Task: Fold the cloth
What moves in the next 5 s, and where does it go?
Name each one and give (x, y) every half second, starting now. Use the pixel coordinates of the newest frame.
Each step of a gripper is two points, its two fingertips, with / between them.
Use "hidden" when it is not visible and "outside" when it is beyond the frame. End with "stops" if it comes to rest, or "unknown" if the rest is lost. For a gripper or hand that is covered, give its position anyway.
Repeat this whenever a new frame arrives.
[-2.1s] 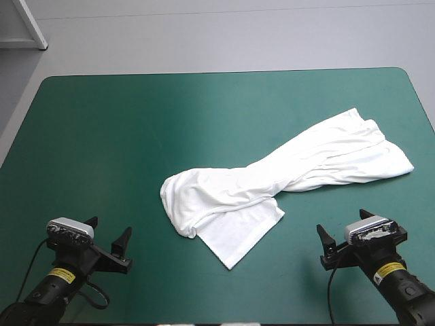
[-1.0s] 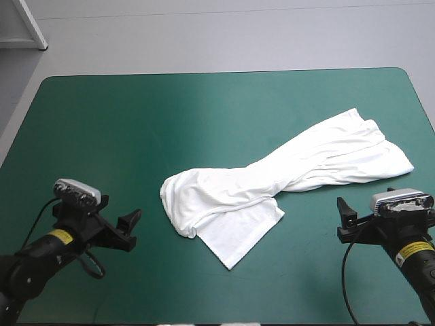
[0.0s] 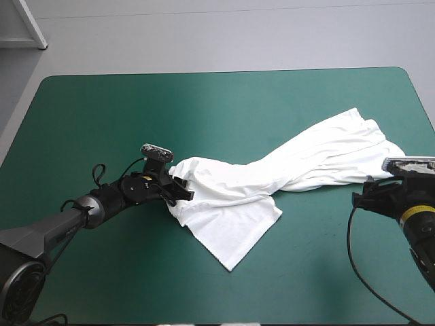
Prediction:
white T-shirt: (279, 177) (279, 177) (278, 177) (278, 177) (273, 171) (258, 94) (248, 80) (240, 112) (230, 141) (223, 145) (218, 143)
left gripper: (174, 178)/(186, 183) (178, 178)/(182, 180) (178, 178)/(182, 180) (178, 178)/(182, 180) (172, 156)/(177, 158) (149, 52)/(155, 55) (127, 31)/(134, 35) (117, 77)/(123, 79) (119, 116)/(123, 118) (126, 116)/(132, 120) (131, 110)/(139, 116)
right gripper: (367, 179)/(404, 173) (395, 157)/(410, 155) (389, 154)/(399, 163) (387, 162)/(392, 165) (394, 137)/(399, 140) outside outside outside (378, 88)/(381, 91) (350, 96)/(355, 94) (328, 101)/(334, 92)

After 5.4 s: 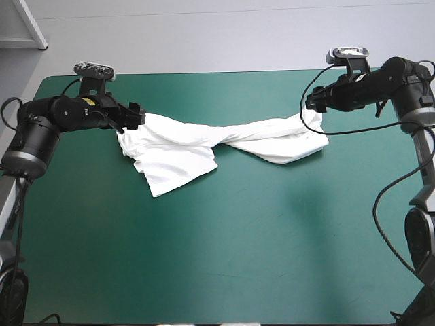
white T-shirt: (214, 141) (216, 140) (216, 140) (216, 139) (216, 139) (216, 139) (216, 139) (198, 117) (177, 90) (186, 103) (222, 130)
left gripper: (134, 105)/(144, 113) (153, 150)/(162, 161) (162, 171)/(169, 181) (162, 176)/(168, 183) (163, 181)/(167, 185) (163, 182)/(167, 186) (164, 183)/(167, 187) (108, 111)/(112, 115) (37, 20)/(43, 25) (26, 5)/(32, 9) (121, 58)/(125, 61)
right gripper: (309, 104)/(317, 90) (317, 137)/(322, 120) (322, 147)/(326, 130) (326, 144)/(329, 127) (329, 140)/(332, 124) (323, 140)/(325, 130) (317, 139)/(319, 135) outside outside outside (332, 1)/(335, 0)

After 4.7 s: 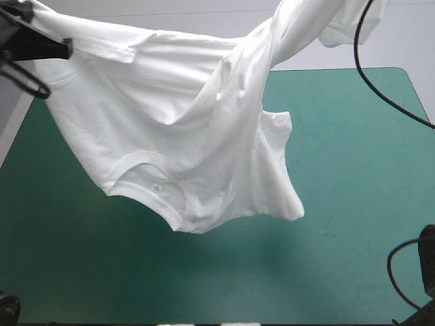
white T-shirt: (192, 112) (224, 136) (228, 144) (228, 144) (228, 144) (228, 144) (228, 144) (228, 144) (228, 144) (228, 143) (224, 108)
left gripper: (27, 5)/(33, 10) (135, 77)/(139, 80) (150, 102)/(158, 103) (141, 98)/(153, 100) (135, 104)/(145, 111) (138, 100)/(148, 109) (143, 101)/(151, 113) (146, 115)/(149, 125) (145, 119)/(147, 123) (145, 119)/(147, 122) (129, 67)/(132, 70)
right gripper: outside (314, 30)/(317, 28) (289, 78)/(292, 70) (291, 75)/(297, 58) (297, 77)/(304, 57) (291, 144)/(295, 124) (285, 191)/(287, 170) (285, 191)/(286, 169) (283, 190)/(285, 174) (280, 192)/(283, 189) (302, 113)/(306, 110)

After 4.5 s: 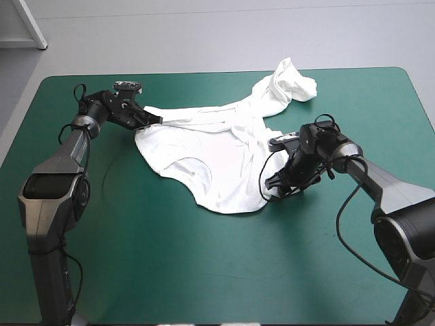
white T-shirt: (228, 144) (224, 109) (226, 82) (255, 99) (238, 105) (230, 135) (227, 141) (229, 151) stops
left gripper: (145, 120)/(147, 123) (129, 67)/(132, 71) (100, 21)/(105, 24) (10, 0)/(16, 0) (14, 0)/(19, 1) (92, 25)/(97, 28) (118, 50)/(123, 53) (135, 71)/(141, 74) (129, 73)/(137, 82) (120, 100)/(127, 106) (106, 160)/(119, 173)
right gripper: (280, 193)/(283, 190) (302, 114)/(306, 111) (320, 49)/(325, 46) outside outside (305, 14)/(310, 11) (288, 44)/(293, 42) (291, 67)/(297, 63) (303, 72)/(314, 63) (312, 82)/(325, 72) (319, 155)/(332, 143)

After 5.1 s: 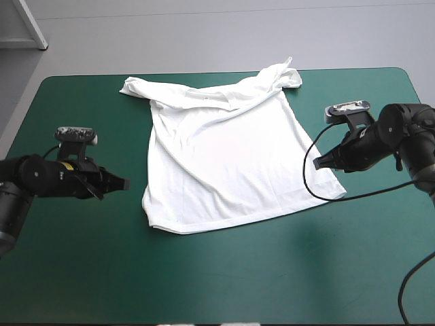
white T-shirt: (228, 151) (228, 151) (228, 151) (228, 151) (227, 150) (226, 149) (224, 143) (216, 109) (194, 83) (193, 97) (214, 109)
left gripper: (104, 170)/(118, 185) (149, 204)/(161, 215) (161, 200)/(166, 217) (162, 205)/(164, 215) (150, 207)/(153, 212) (146, 204)/(149, 208) (145, 188)/(149, 192) (120, 110)/(125, 113) (60, 33)/(65, 37) outside outside
right gripper: (320, 166)/(334, 153) (319, 192)/(324, 173) (327, 197)/(326, 175) (333, 196)/(330, 172) (323, 194)/(321, 175) (316, 191)/(317, 184) (313, 176)/(315, 173) (317, 104)/(319, 100) (338, 35)/(342, 31) outside outside

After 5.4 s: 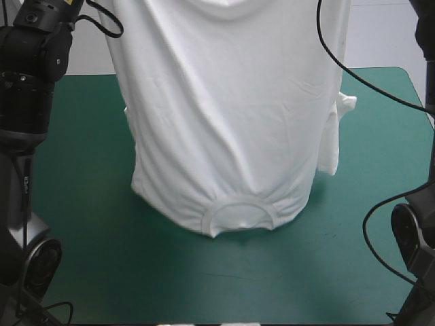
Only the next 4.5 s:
white T-shirt: (228, 98) (223, 34) (222, 69) (224, 102) (226, 137) (223, 168) (220, 179) (219, 186) stops
left gripper: outside outside (130, 36)/(134, 40) (143, 119)/(147, 122) (137, 184)/(140, 187) (117, 250)/(121, 252) (110, 261)/(113, 268) (119, 239)/(118, 259) (122, 188)/(120, 208) (119, 149)/(120, 167)
right gripper: outside outside (298, 44)/(301, 42) (306, 122)/(309, 119) (325, 197)/(327, 195) (333, 252)/(336, 249) (331, 266)/(334, 257) (325, 258)/(329, 237) (330, 243)/(327, 219) (332, 237)/(328, 213)

